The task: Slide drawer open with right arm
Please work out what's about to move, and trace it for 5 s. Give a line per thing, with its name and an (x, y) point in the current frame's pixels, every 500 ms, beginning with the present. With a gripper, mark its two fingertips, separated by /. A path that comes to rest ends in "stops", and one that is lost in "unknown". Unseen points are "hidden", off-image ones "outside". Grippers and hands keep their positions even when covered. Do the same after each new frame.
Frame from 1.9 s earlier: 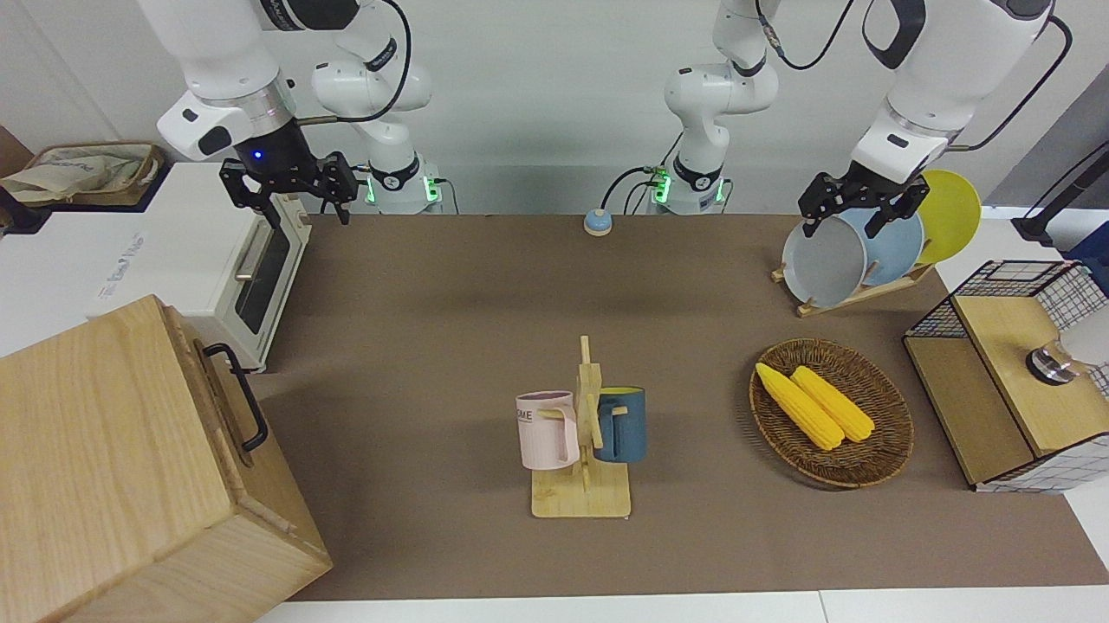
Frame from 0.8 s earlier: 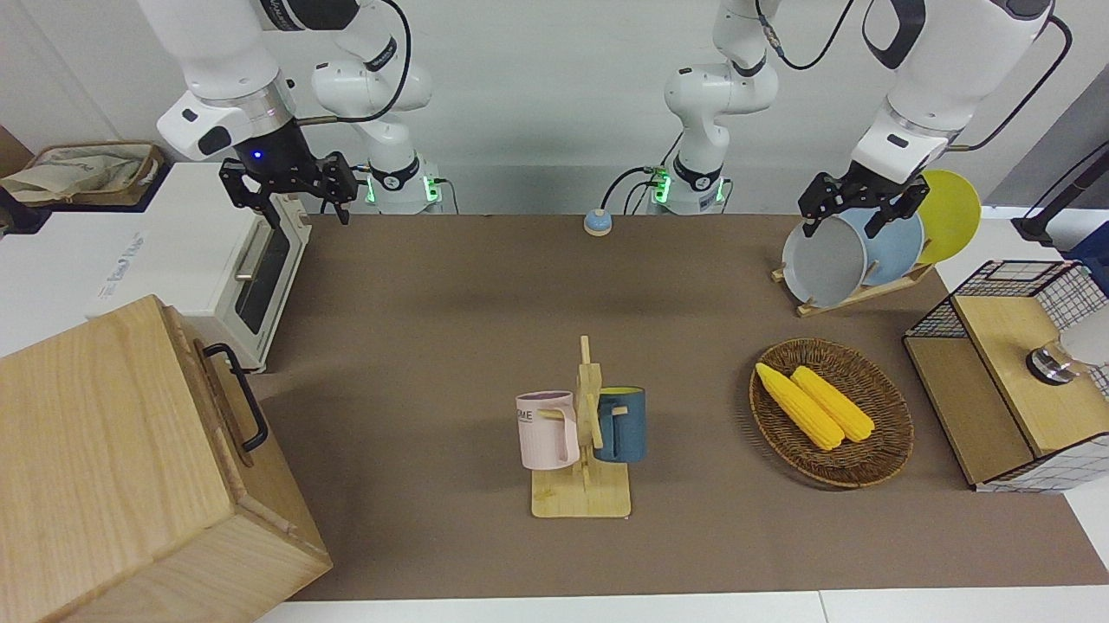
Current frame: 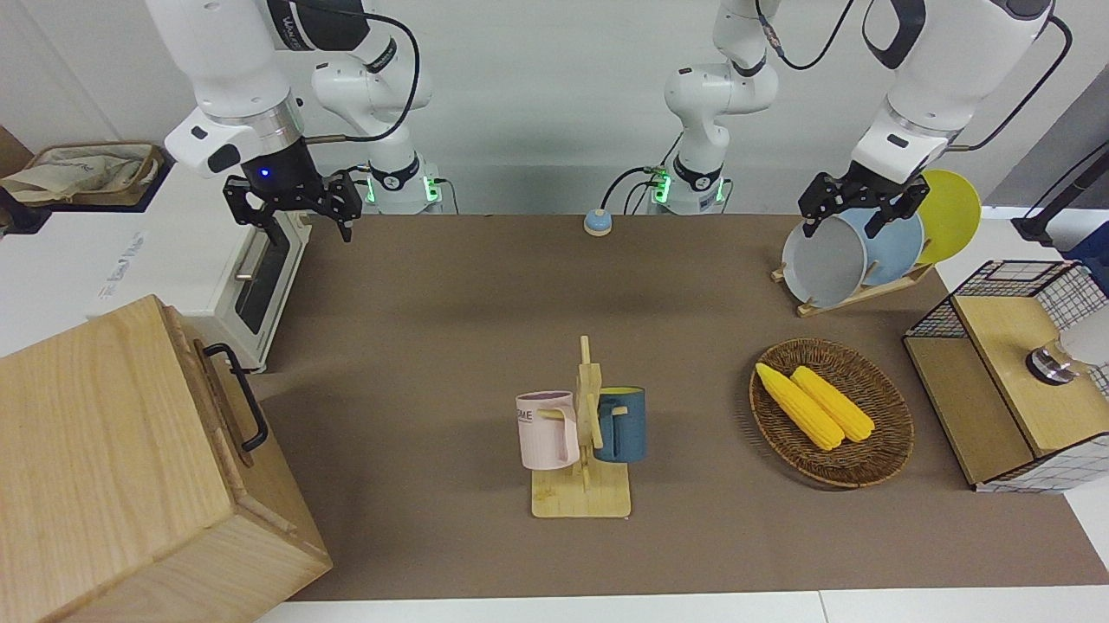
robot's right gripper: (283, 241)/(348, 238) (275, 239)/(342, 237) (275, 234)/(344, 237) (313, 212)/(380, 226) (327, 223)/(382, 248) (322, 243)/(367, 274) (333, 259)/(366, 293) (316, 303)/(343, 335) (287, 331)/(313, 362) (256, 358)/(284, 387) (240, 372)/(266, 399)

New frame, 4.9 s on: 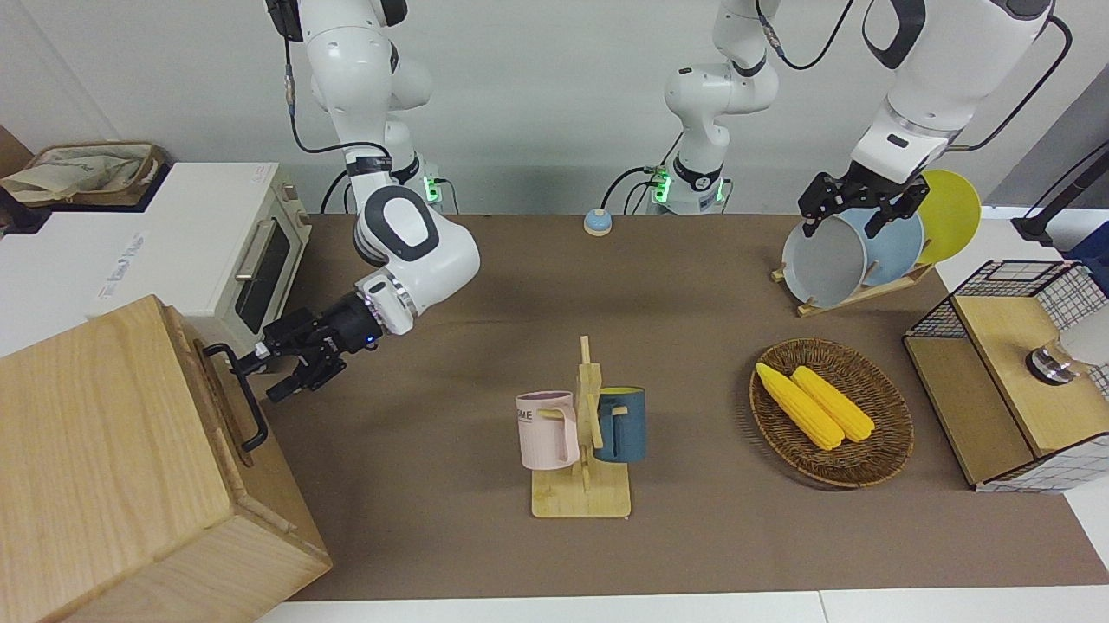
wooden drawer with black handle: (135, 462) (135, 462) (135, 462) (141, 459) (178, 442) (218, 423) (258, 402) (286, 388) (304, 379) (312, 375) (314, 374)
small green box: hidden hidden hidden hidden hidden (255, 383) (298, 362) (328, 348) (348, 338) (358, 335) (359, 334)
robot's right gripper: (241, 371)/(268, 398) (230, 378)/(257, 403) (222, 399)/(231, 406) (230, 399)/(236, 405) (266, 380)/(272, 386) (312, 356)/(316, 362) (359, 331)/(363, 338) (385, 319)/(388, 325) (408, 311)/(410, 317) (418, 307)/(420, 313) (418, 306)/(420, 313)

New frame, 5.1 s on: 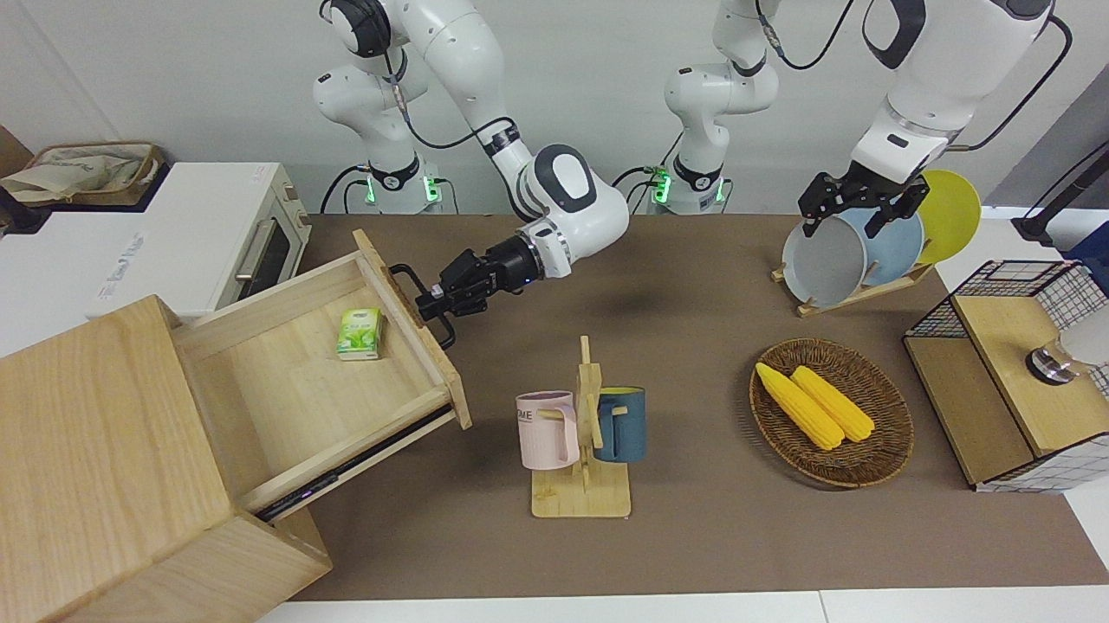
robot's right gripper: (421, 305)/(423, 314) (433, 284)/(444, 319) (436, 285)/(448, 319) (451, 278)/(479, 307) (447, 235)/(493, 260) (400, 189)/(462, 206) (345, 176)/(410, 182) (290, 189)/(355, 190) (268, 200)/(331, 200) (269, 211)/(331, 211) (267, 214)/(329, 215)

